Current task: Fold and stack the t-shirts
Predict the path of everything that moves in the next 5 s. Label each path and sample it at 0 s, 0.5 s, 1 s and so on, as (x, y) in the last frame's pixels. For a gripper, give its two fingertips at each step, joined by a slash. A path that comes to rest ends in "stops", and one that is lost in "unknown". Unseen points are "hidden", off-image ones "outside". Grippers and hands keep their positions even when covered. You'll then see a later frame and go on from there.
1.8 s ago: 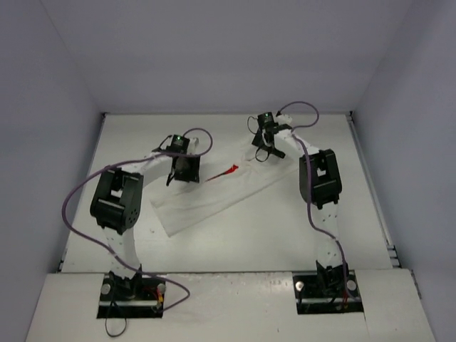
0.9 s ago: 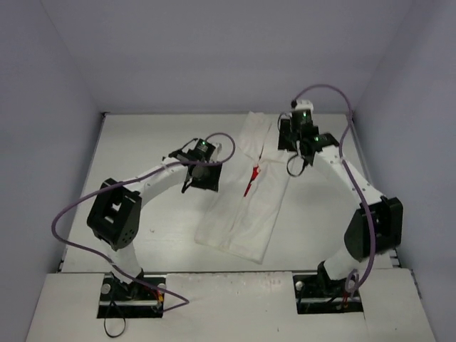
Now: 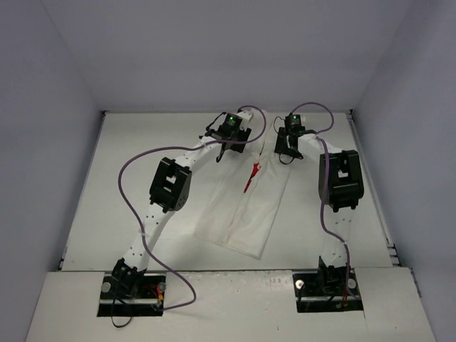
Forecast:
robot's left gripper: (235, 145)/(244, 149) (220, 151)/(226, 152) (198, 143)/(210, 143) (206, 190)/(223, 191) (209, 220)/(224, 220) (206, 206)/(218, 206) (201, 219)/(217, 219) (209, 240)/(224, 239) (213, 247)/(225, 247) (216, 250)/(219, 250) (211, 248)/(214, 249)
robot's right gripper: (279, 153)/(290, 155) (269, 142)/(280, 143) (262, 140)/(281, 139) (293, 177)/(301, 178) (276, 211)/(287, 213) (275, 223)/(289, 225) (269, 233)/(285, 237) (270, 245)/(286, 249) (272, 246)/(288, 251) (271, 245)/(285, 248) (272, 246)/(274, 247)

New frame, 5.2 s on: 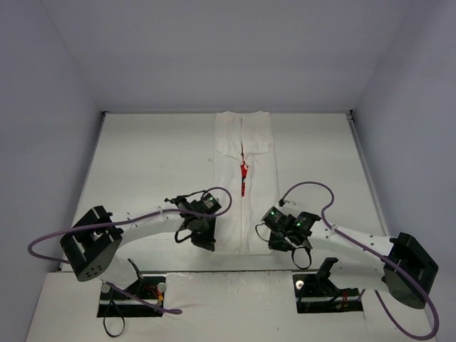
white t-shirt with red print: (246, 184) (244, 190) (243, 173) (247, 168) (248, 165) (249, 162) stops
robot's left gripper: (210, 248)/(213, 248) (204, 249)/(207, 249) (204, 207)/(207, 207) (213, 182)/(215, 182) (216, 181)/(218, 181) (218, 172)/(220, 172) (209, 147)/(222, 146) (210, 188)/(214, 188) (224, 192)/(227, 192) (224, 192)/(227, 192) (213, 189)/(227, 189)
robot's right gripper: (271, 247)/(273, 248) (268, 255)/(270, 256) (269, 216)/(271, 216) (275, 183)/(278, 183) (275, 180)/(277, 180) (274, 171)/(279, 171) (279, 141)/(288, 142) (259, 175)/(260, 174) (248, 183)/(249, 183) (254, 149)/(256, 148) (278, 174)/(293, 174)

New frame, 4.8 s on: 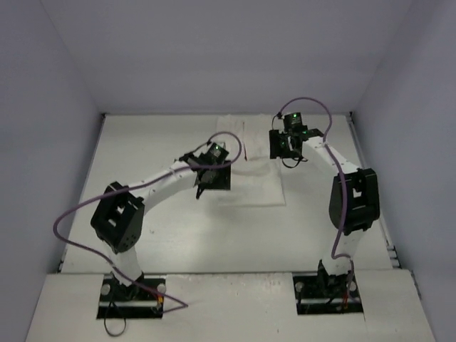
white t-shirt with red print: (249, 160) (249, 160) (249, 160) (249, 160) (242, 175) (234, 189) (237, 180) (238, 168) (237, 164) (240, 163) (242, 164)
robot's left gripper: (212, 186)/(227, 187) (208, 207)/(221, 207) (211, 204)/(222, 203) (216, 202)/(218, 202) (206, 213)/(208, 213) (193, 226)/(195, 226) (193, 187)/(196, 187) (199, 143)/(202, 143) (201, 154)/(203, 153) (204, 144)/(206, 144) (222, 182)/(224, 182)
robot's right gripper: (271, 157)/(283, 156) (281, 198)/(299, 202) (276, 199)/(289, 202) (277, 200)/(282, 200) (275, 213)/(277, 213) (269, 228)/(271, 229) (269, 191)/(271, 191) (270, 143)/(271, 143) (259, 145)/(261, 145) (264, 136)/(266, 136) (289, 167)/(290, 167)

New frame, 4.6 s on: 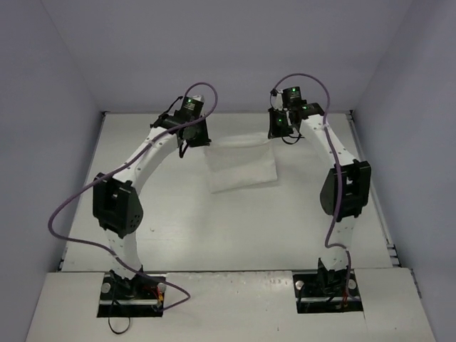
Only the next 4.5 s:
robot's left gripper: (207, 145)/(210, 144) (221, 191)/(224, 191) (219, 181)/(222, 181) (206, 162)/(208, 161) (194, 143)/(205, 140) (214, 140)/(216, 139) (217, 152)/(219, 152) (209, 145)/(211, 145) (137, 114)/(159, 110) (92, 153)/(120, 147)
robot's right gripper: (269, 137)/(271, 137) (291, 178)/(293, 178) (285, 158)/(287, 158) (256, 136)/(257, 136) (247, 133)/(256, 131) (257, 117)/(258, 117) (248, 142)/(249, 142) (248, 128)/(254, 126) (306, 105)/(332, 107) (332, 139)/(367, 146)

